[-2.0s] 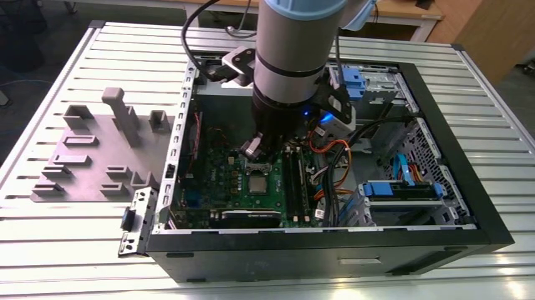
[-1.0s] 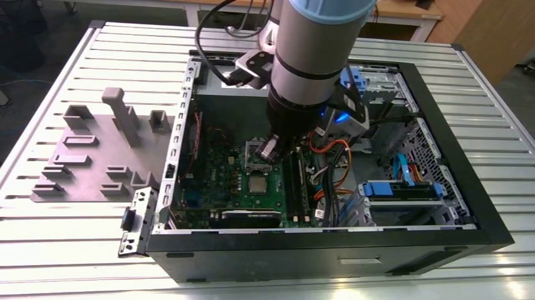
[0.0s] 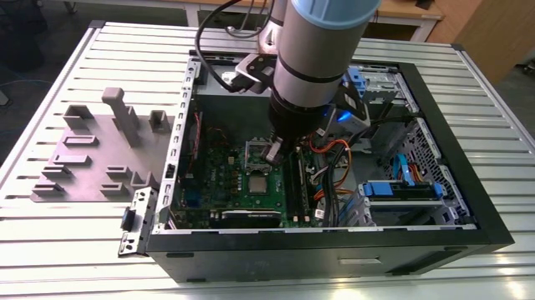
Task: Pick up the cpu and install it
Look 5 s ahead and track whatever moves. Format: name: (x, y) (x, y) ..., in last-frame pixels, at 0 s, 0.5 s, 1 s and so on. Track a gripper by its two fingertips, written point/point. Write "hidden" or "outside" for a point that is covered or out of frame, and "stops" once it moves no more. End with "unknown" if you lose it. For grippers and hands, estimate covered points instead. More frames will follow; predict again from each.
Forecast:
gripper: (284, 163)/(284, 163) (283, 163)/(283, 164) (285, 161)/(285, 161) (286, 156)/(286, 157) (286, 154)/(285, 154) (285, 153)/(285, 153) (285, 154)/(285, 154) (285, 151)/(285, 151) stops

